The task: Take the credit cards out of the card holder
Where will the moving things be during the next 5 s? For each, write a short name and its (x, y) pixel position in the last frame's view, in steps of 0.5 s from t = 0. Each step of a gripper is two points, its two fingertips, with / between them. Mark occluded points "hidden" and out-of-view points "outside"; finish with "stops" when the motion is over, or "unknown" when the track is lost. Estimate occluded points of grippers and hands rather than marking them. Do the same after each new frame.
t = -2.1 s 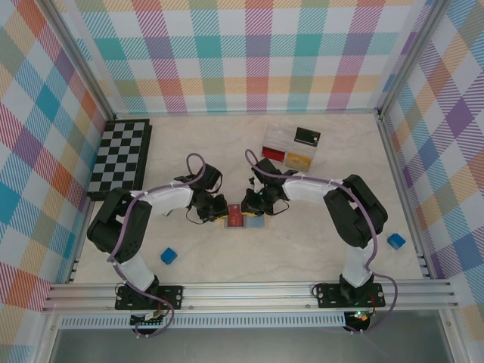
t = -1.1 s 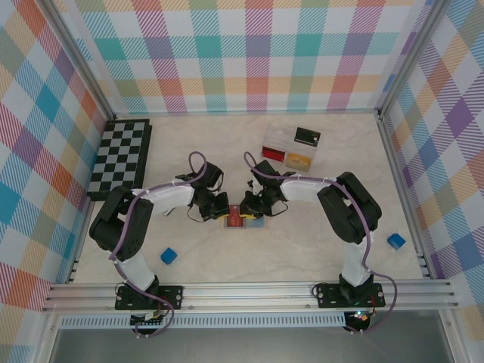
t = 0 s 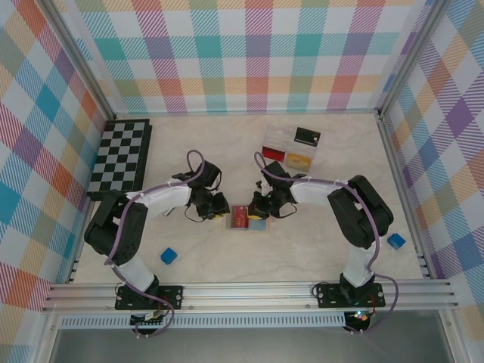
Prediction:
red credit card: (240, 216) (241, 217) (241, 217) (242, 217) (241, 217) (248, 211) (255, 203) (256, 193) (253, 182) (252, 174) (254, 163)
robot's left gripper: (222, 215)/(226, 213) (233, 213)/(234, 212) (232, 215)/(232, 215) (232, 215)/(232, 215) (232, 215)/(232, 215) (232, 215)/(232, 215) (228, 210)/(235, 207) (237, 193)/(248, 183) (249, 180)/(251, 177) (249, 171)/(249, 171) (242, 173)/(246, 165)
robot's right gripper: (249, 216)/(249, 216) (249, 217)/(249, 217) (251, 218)/(251, 218) (249, 217)/(253, 218) (247, 217)/(249, 218) (253, 215)/(253, 215) (261, 207)/(261, 207) (262, 191)/(262, 191) (258, 182)/(258, 182) (256, 173)/(257, 176) (254, 171)/(254, 171)

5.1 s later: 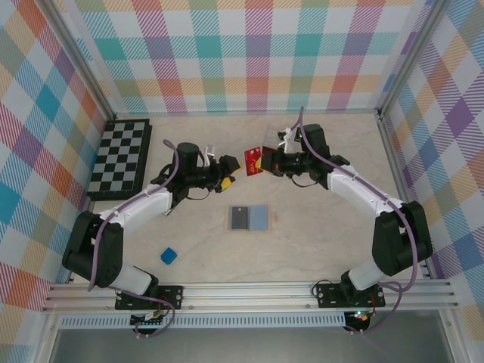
red credit card: (254, 161) (267, 142) (269, 146) (271, 149) (272, 152) stops
robot's left gripper: (234, 178)/(242, 167) (194, 194)/(214, 178) (192, 198)/(213, 184) (194, 202)/(215, 187) (195, 203)/(216, 189) (196, 203)/(216, 189) (195, 207)/(216, 193) (199, 212)/(220, 199) (193, 212)/(215, 199) (194, 213)/(215, 200) (204, 215)/(220, 204)
robot's right gripper: (257, 165)/(257, 165) (271, 147)/(271, 147) (273, 149)/(273, 149) (276, 149)/(276, 149) (278, 152)/(278, 151) (277, 151)/(278, 149) (278, 149)/(282, 144) (263, 182)/(271, 180) (239, 216)/(253, 211) (241, 221)/(255, 216) (244, 219)/(256, 216)

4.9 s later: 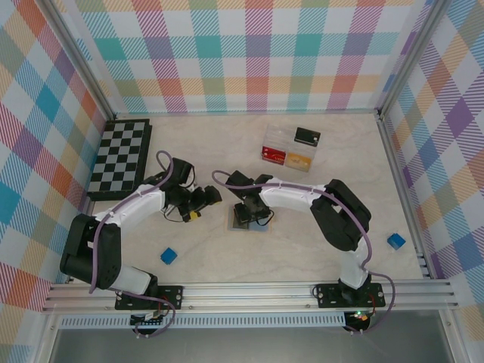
robot's left gripper: (201, 214)/(219, 202) (220, 217)/(228, 211) (228, 219)/(233, 216) (231, 220)/(235, 217) (231, 220)/(236, 217) (231, 220)/(235, 218) (232, 220)/(234, 218) (232, 220)/(235, 218) (228, 220)/(232, 218) (232, 222)/(236, 219) (234, 223)/(238, 221)

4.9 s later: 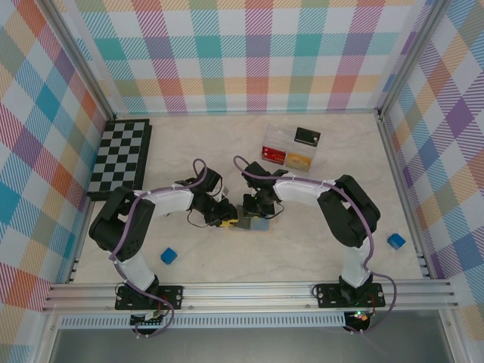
card holder with clear sleeves: (251, 218) (250, 217) (244, 215) (240, 214) stops
robot's left gripper: (233, 223)/(237, 221) (233, 221)/(233, 221) (225, 216)/(230, 214) (242, 215)/(254, 210) (224, 207)/(234, 201) (223, 210)/(231, 205) (229, 215)/(235, 211) (235, 217)/(239, 214) (237, 216)/(241, 214) (235, 219)/(239, 217) (237, 221)/(240, 219)
robot's right gripper: (247, 216)/(251, 216) (248, 213)/(256, 214) (261, 197)/(279, 198) (267, 194)/(290, 197) (259, 201)/(272, 202) (245, 212)/(254, 212) (248, 216)/(257, 216) stops

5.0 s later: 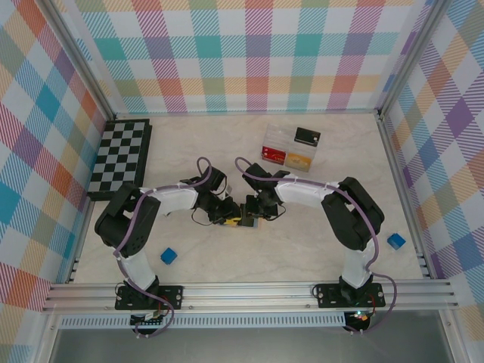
black credit card: (247, 215) (247, 215) (246, 215) (244, 214) (233, 211) (225, 201) (234, 185) (241, 178) (251, 173) (271, 156) (304, 126)
robot's left gripper: (237, 221)/(240, 219) (239, 221)/(243, 219) (240, 221)/(242, 220) (237, 219)/(237, 219) (227, 214)/(227, 214) (220, 205)/(220, 205) (229, 188)/(229, 188) (231, 183)/(231, 183) (221, 195)/(229, 187) (188, 200)/(211, 189) (177, 198)/(202, 189)
robot's right gripper: (251, 216)/(257, 216) (251, 216)/(257, 217) (251, 216)/(256, 217) (251, 216)/(257, 217) (249, 214)/(256, 215) (239, 200)/(253, 204) (238, 181)/(248, 192) (239, 180)/(242, 186) (244, 187)/(244, 187) (274, 164)/(274, 164) (312, 128)/(312, 128)

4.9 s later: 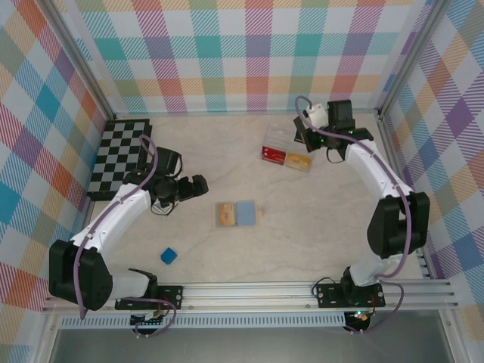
black credit card: (302, 129) (310, 120) (306, 128) (306, 135) (306, 136) (307, 136) (307, 136) hidden (307, 136) stops
robot's left gripper: (178, 198)/(202, 189) (176, 199)/(202, 192) (177, 199)/(202, 192) (178, 200)/(203, 194) (178, 201)/(203, 195) (178, 201)/(204, 195) (181, 205)/(206, 197) (191, 212)/(212, 202) (207, 217)/(217, 212) (214, 218)/(217, 216) (215, 219)/(217, 218)
robot's right gripper: (305, 135)/(305, 135) (314, 122)/(314, 122) (316, 130)/(316, 130) (316, 135)/(316, 135) (315, 135)/(316, 132) (315, 132)/(317, 127) (303, 125)/(308, 120) (264, 168)/(271, 167) (232, 207)/(241, 209) (230, 210)/(236, 212) (229, 213)/(234, 214)

